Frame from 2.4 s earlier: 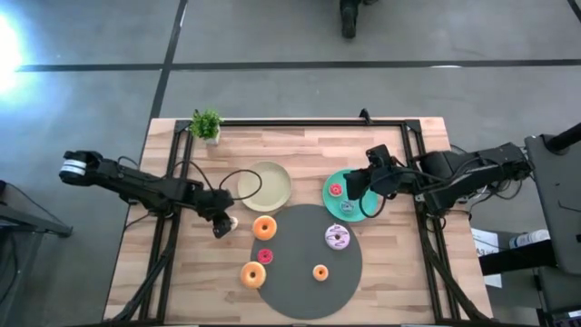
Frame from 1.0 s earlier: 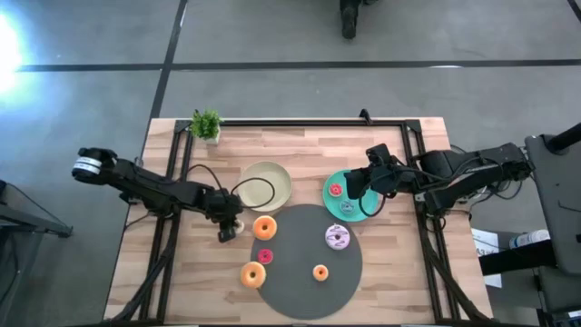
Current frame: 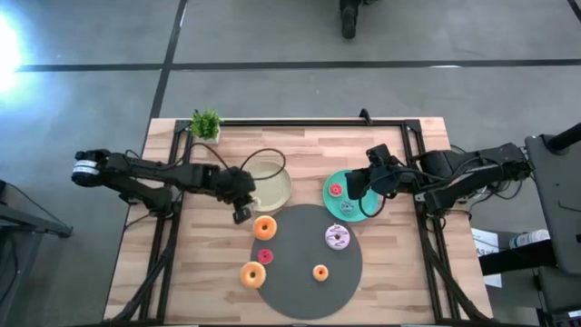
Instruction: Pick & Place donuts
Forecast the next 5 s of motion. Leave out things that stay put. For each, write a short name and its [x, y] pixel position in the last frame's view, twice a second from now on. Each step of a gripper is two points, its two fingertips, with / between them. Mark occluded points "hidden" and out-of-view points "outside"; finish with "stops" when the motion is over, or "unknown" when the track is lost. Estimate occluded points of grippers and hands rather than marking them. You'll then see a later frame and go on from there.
small white donut: [253, 203] [306, 200] [337, 203] [334, 200] [337, 190] [333, 200] [334, 195] stops
robot's left gripper: [254, 200]/[254, 201] [310, 197]/[310, 197] [337, 199]/[337, 199] [334, 197]/[334, 197] [337, 187]/[337, 187] [332, 194]/[332, 194] [333, 189]/[334, 194] [327, 182]/[328, 189] [293, 188]/[295, 195] [261, 197]/[263, 203] [254, 203]/[255, 210]
robot's right gripper: [346, 175]/[352, 172] [358, 167]/[364, 165] [367, 162]/[372, 160] [367, 161]/[373, 159] [367, 161]/[373, 159] [368, 159]/[373, 157] [368, 160]/[374, 157] [369, 160]/[375, 157] [354, 205]/[359, 200] [338, 263]/[337, 255] [322, 283]/[320, 275]

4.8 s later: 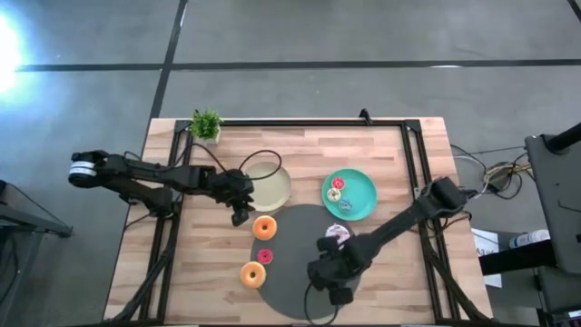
small orange donut: hidden hidden hidden hidden [320, 230] [328, 197] [327, 168] [326, 159] [328, 156] [327, 158] [328, 164]
robot's left gripper: [254, 202]/[256, 208] [254, 204]/[255, 210] [254, 204]/[255, 211] [254, 204]/[255, 211] [256, 203]/[257, 210] [281, 179]/[282, 187] [305, 156]/[308, 165] [320, 151]/[323, 160] [321, 154]/[324, 163] [322, 152]/[325, 161] [322, 156]/[322, 156]
robot's right gripper: [326, 281]/[324, 272] [320, 286]/[320, 278] [322, 281]/[322, 273] [321, 280]/[321, 276] [320, 256]/[320, 256] [329, 191]/[329, 191] [328, 163]/[328, 163] [329, 160]/[329, 160] [330, 156]/[330, 156] [327, 158]/[327, 158] [328, 160]/[327, 161]

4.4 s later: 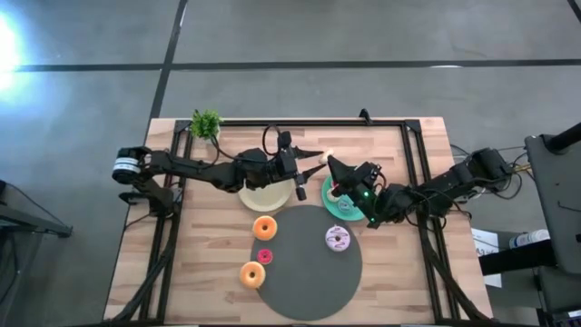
small orange donut: [327, 157] [328, 163] [329, 168] [354, 181] hidden hidden hidden hidden [352, 186] stops
robot's left gripper: [322, 152]/[325, 161] [322, 157]/[323, 158] [323, 164]/[323, 164] [352, 181]/[352, 181] [351, 172]/[351, 172] [350, 178]/[350, 178] [350, 178]/[349, 183] [349, 175]/[349, 182] [320, 194]/[319, 201] [271, 201]/[274, 207] [248, 228]/[253, 233]
robot's right gripper: [328, 157]/[328, 157] [327, 158]/[327, 159] [357, 164]/[356, 165] [378, 152]/[377, 154] [383, 155]/[381, 156] [384, 155]/[383, 155] [384, 155]/[383, 156] [384, 155]/[383, 156] [384, 155]/[383, 156] [376, 166]/[375, 166] [348, 178]/[350, 177]

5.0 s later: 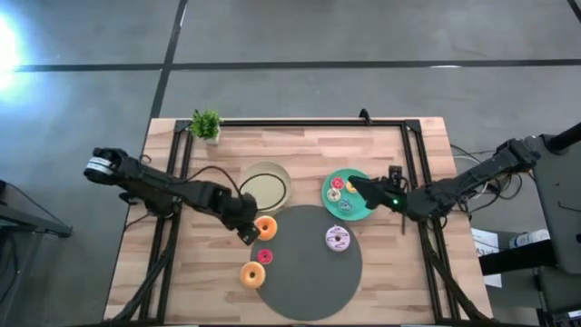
small red donut: [265, 256] [264, 256] [263, 255] [262, 255] [263, 256] [264, 256] [266, 257] [267, 257] [288, 234] [334, 194] [344, 196]
robot's left gripper: [248, 228]/[253, 233] [258, 247]/[264, 251] [259, 250]/[265, 254] [255, 248]/[261, 252] [256, 247]/[262, 252] [260, 250]/[265, 254] [261, 253]/[266, 256] [267, 256]/[267, 257] [286, 233]/[286, 233] [332, 191]/[332, 191] [352, 189]/[352, 189]
robot's right gripper: [348, 178]/[350, 177] [343, 180]/[346, 178] [345, 183]/[348, 180] [348, 180]/[351, 178] [348, 180]/[351, 178] [348, 181]/[351, 178] [348, 182]/[351, 179] [348, 182]/[351, 179] [360, 171]/[363, 169] [377, 142]/[380, 138] [379, 141]/[382, 138]

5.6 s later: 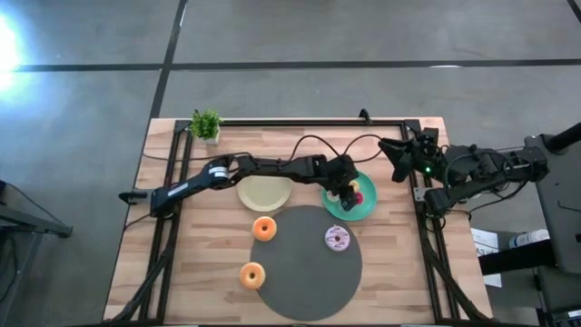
purple striped donut: [338, 238] [338, 238] [338, 238] [338, 238] [338, 238] [338, 238] [338, 238] [338, 238] [338, 238] [333, 239] [326, 229]
robot's left gripper: [355, 195]/[355, 195] [357, 189]/[361, 194] [354, 177]/[359, 183] [353, 178]/[359, 184] [352, 188]/[356, 195] [355, 174]/[359, 182] [307, 194]/[310, 203] [271, 198]/[275, 205] [254, 196]/[257, 203] [250, 195]/[253, 202] [249, 195]/[252, 202]
robot's right gripper: [379, 143]/[381, 140] [379, 143]/[381, 140] [379, 143]/[382, 141] [378, 144]/[381, 141] [379, 145]/[381, 142] [379, 145]/[382, 143] [360, 182]/[362, 178] [350, 222]/[355, 220] [341, 239]/[350, 237] [336, 241]/[344, 240] [335, 231]/[336, 231]

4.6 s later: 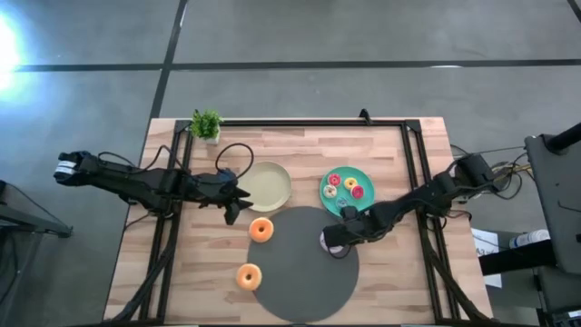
purple striped donut: [332, 240] [324, 226] hidden hidden [281, 188] [280, 187] hidden hidden hidden hidden [279, 189]
large orange donut: [261, 230] [260, 230] [260, 230] [260, 230] [260, 230] [260, 230] [260, 230] [261, 230] [267, 231] [273, 231] [282, 229]
robot's left gripper: [250, 195]/[253, 202] [248, 195]/[251, 202] [238, 185]/[240, 191] [229, 183]/[232, 189] [229, 183]/[232, 189] [230, 189]/[233, 194] [232, 217]/[236, 220] [238, 223]/[241, 225] [251, 227]/[251, 227] [265, 227]/[265, 227] [269, 226]/[269, 226]
robot's right gripper: [334, 241]/[342, 241] [329, 227]/[330, 227] [283, 183]/[284, 183] [275, 188]/[277, 186] [279, 188]/[286, 181] [280, 189]/[285, 178] [272, 225]/[275, 216] [269, 228]/[271, 225] [269, 234]/[270, 233] [276, 233]/[277, 232] [296, 221]/[297, 218]

